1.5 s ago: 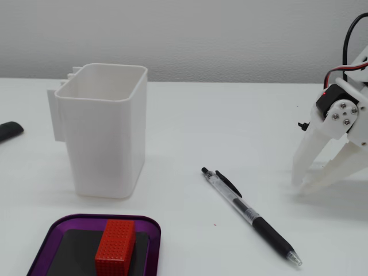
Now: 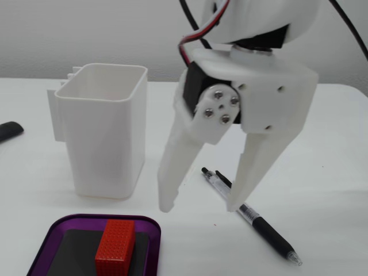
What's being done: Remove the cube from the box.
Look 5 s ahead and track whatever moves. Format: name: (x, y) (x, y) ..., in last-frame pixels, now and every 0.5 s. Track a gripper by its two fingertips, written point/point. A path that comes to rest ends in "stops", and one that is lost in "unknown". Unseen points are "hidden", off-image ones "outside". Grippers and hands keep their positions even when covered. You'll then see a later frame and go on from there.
red block: (116, 250) (116, 250) (116, 250) (116, 250) (116, 250) (116, 250) (119, 249) (129, 248) (120, 213) (151, 147) (266, 144)
white robot gripper: (165, 210)/(231, 210) (128, 223)/(193, 226) (90, 236)/(155, 241) (78, 240)/(139, 246) (82, 240)/(139, 244) (85, 239)/(139, 243) (92, 244)/(141, 247) (110, 256)/(147, 258) (98, 221)/(139, 225) (129, 158)/(171, 163) (237, 153)/(287, 147)

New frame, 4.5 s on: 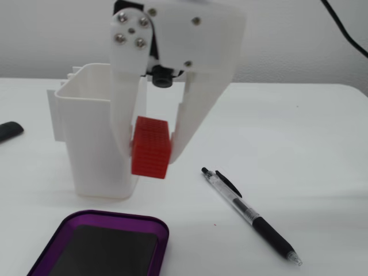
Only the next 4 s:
red block: (151, 147) (266, 144) (291, 182) (294, 193) (286, 198) stops
white robot gripper: (129, 158)/(171, 163) (237, 153)/(287, 147) (270, 186)/(304, 187) (270, 188)/(311, 193) (254, 140)/(300, 157) (253, 104)/(295, 134) (278, 168)/(303, 188) (297, 179)/(303, 189) (297, 180)/(303, 189)

